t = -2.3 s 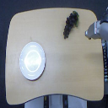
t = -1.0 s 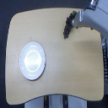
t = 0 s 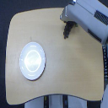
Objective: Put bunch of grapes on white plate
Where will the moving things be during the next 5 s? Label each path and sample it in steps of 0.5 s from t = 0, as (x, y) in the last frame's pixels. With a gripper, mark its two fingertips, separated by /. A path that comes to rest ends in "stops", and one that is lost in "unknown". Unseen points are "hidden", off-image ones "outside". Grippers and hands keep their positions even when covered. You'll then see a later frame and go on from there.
bunch of dark grapes: (71, 24) (71, 24) (71, 24) (71, 24) (69, 25) (69, 24) (69, 23) (67, 20) (65, 25) (63, 31) (53, 41)
robot gripper: (65, 22)/(79, 23) (65, 22)/(78, 23) (65, 22)/(77, 23) (64, 25)/(76, 25) (65, 25)/(74, 26) (66, 24)/(72, 24) (66, 23)/(72, 24) (65, 20)/(70, 21) (63, 26)/(68, 26) (61, 31)/(66, 32) (50, 41)/(56, 42)

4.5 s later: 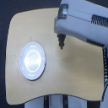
bunch of dark grapes: (63, 31) (53, 41) (43, 51) (36, 57) (33, 58) (34, 58) (34, 58) stops
robot gripper: (61, 31)/(66, 32) (50, 41)/(56, 42) (40, 52)/(46, 52) (33, 58)/(38, 58) (31, 59)/(36, 59) (30, 59)/(37, 59) (29, 58)/(39, 59) (28, 58)/(40, 58) (27, 56)/(40, 57) (25, 52)/(39, 53) (30, 44)/(44, 45)

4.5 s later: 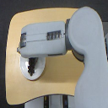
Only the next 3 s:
robot gripper: (25, 52)/(39, 53) (30, 44)/(44, 45) (35, 36)/(50, 37) (40, 28)/(55, 29) (58, 28)/(73, 29) (76, 28)/(92, 29) (87, 28)/(103, 29)

